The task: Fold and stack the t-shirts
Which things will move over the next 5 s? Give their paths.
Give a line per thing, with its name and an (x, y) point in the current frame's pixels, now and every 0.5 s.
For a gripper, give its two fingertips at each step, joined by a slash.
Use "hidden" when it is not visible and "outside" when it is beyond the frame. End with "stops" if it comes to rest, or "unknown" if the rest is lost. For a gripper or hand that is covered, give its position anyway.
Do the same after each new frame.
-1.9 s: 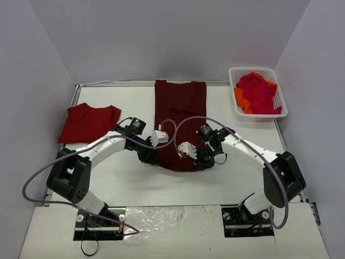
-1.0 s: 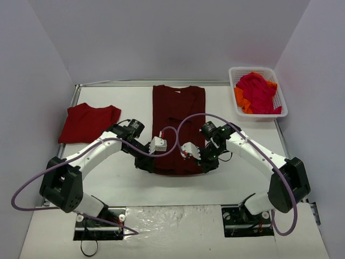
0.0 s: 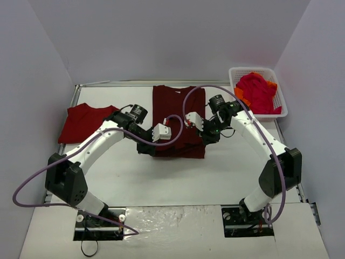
left gripper: (152, 155)/(154, 153) (153, 142)/(155, 140) (155, 132)/(157, 129) (155, 124)/(157, 122) (156, 120)/(158, 118) (157, 119)/(159, 117) (157, 118)/(159, 116) (156, 117)/(159, 114) (154, 115)/(159, 112) (152, 114)/(159, 110) (146, 110)/(154, 106)
right gripper: (204, 142)/(206, 145) (202, 135)/(204, 138) (201, 127)/(203, 129) (201, 120)/(203, 122) (201, 115)/(203, 117) (201, 114)/(203, 116) (201, 113)/(203, 115) (200, 111)/(203, 114) (199, 107)/(204, 111) (198, 103)/(205, 108) (197, 101)/(205, 107)

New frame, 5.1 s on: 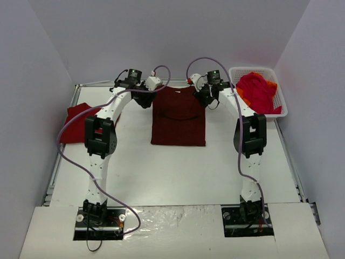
left gripper: (144, 108)/(151, 105) (124, 122)/(131, 118) (122, 129)/(129, 126) (122, 129)/(129, 125) (123, 129)/(129, 126) (123, 130)/(129, 127) (128, 131)/(135, 128) (138, 134)/(145, 130) (147, 136)/(154, 132) (150, 141)/(156, 136) (151, 145)/(155, 139)
right gripper: (197, 101)/(205, 107) (187, 114)/(195, 117) (182, 121)/(189, 124) (179, 121)/(186, 124) (181, 117)/(185, 119) (186, 111)/(190, 113) (190, 111)/(196, 116) (195, 118)/(201, 123) (199, 124)/(205, 130) (202, 126)/(208, 132) (203, 127)/(208, 133)

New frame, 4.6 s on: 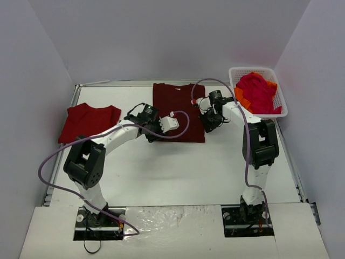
left gripper: (150, 142)/(156, 137) (151, 145)/(155, 139) (152, 147)/(154, 141) stops
right gripper: (202, 126)/(208, 133) (203, 127)/(208, 133) (203, 127)/(209, 134) (204, 128)/(209, 134) (204, 128)/(209, 135) (204, 127)/(209, 134) (205, 130)/(213, 136) (200, 140)/(211, 147) (193, 146)/(207, 152) (188, 150)/(203, 154) (188, 151)/(199, 153)

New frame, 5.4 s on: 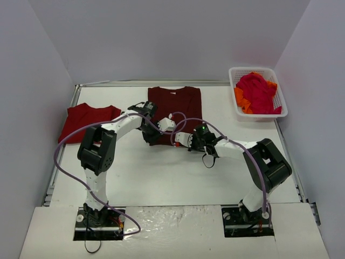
dark maroon t-shirt: (175, 117) (175, 125) (175, 134) (175, 139) (175, 143) (175, 140) (175, 138) (174, 136) (174, 135) stops
left gripper: (150, 144)/(152, 142) (149, 153)/(151, 152) (148, 163)/(151, 161) (147, 168)/(150, 166) (147, 169)/(149, 168) (147, 161)/(150, 160) (146, 153)/(149, 151) (145, 144)/(148, 142) (145, 136)/(148, 133) (145, 130)/(147, 128) (144, 126)/(147, 124)
right gripper: (190, 149)/(194, 149) (196, 154)/(199, 156) (201, 160)/(204, 162) (204, 163)/(206, 165) (203, 163)/(206, 166) (202, 153)/(205, 155) (201, 143)/(204, 145) (200, 133)/(203, 135) (199, 127)/(202, 129) (197, 120)/(200, 122) (194, 114)/(197, 115)

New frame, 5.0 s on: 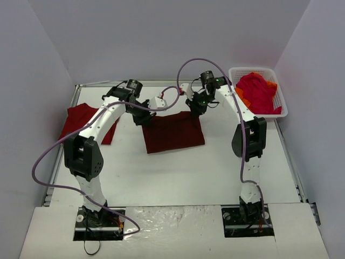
dark maroon t-shirt: (173, 133) (173, 131) (173, 130) (171, 128) (169, 128) (167, 126) (165, 125) (164, 124) (164, 124) (164, 124) (170, 125)
left gripper: (144, 126)/(147, 124) (143, 125)/(146, 123) (142, 123)/(145, 121) (141, 122)/(144, 121) (139, 121)/(142, 120) (137, 121)/(142, 119) (136, 120)/(141, 118) (123, 115)/(130, 114) (100, 106)/(109, 107) (92, 123)/(102, 125) (89, 132)/(99, 134)
right gripper: (195, 114)/(197, 115) (192, 111)/(195, 112) (191, 110)/(194, 111) (188, 107)/(191, 108) (184, 107)/(187, 109) (181, 105)/(185, 107) (178, 103)/(183, 105) (176, 96)/(183, 101) (175, 87)/(186, 96) (171, 105)/(182, 112) (181, 122)/(188, 126)

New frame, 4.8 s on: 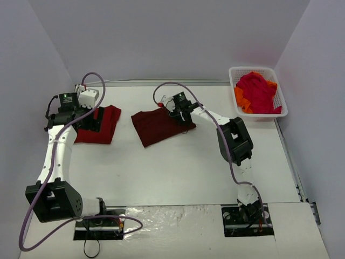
dark maroon t-shirt: (164, 124) (176, 127) (186, 129) (188, 129) (188, 129) (188, 129) (188, 129) (188, 129) (186, 130) stops
left gripper: (89, 130)/(99, 132) (90, 134)/(100, 136) (90, 137)/(101, 139) (91, 135)/(102, 137) (97, 114)/(108, 130) (97, 107)/(110, 127) (97, 107)/(110, 127) (97, 107)/(110, 127) (100, 104)/(117, 122) (111, 101)/(131, 118) (130, 104)/(147, 120)
right gripper: (175, 119)/(182, 123) (188, 126)/(194, 130) (197, 128)/(204, 133) (187, 107)/(201, 119) (164, 134)/(181, 140) (152, 153)/(169, 155) (151, 154)/(166, 155) (154, 151)/(163, 153) (154, 149)/(162, 151) (155, 146)/(162, 149) (155, 145)/(161, 148)

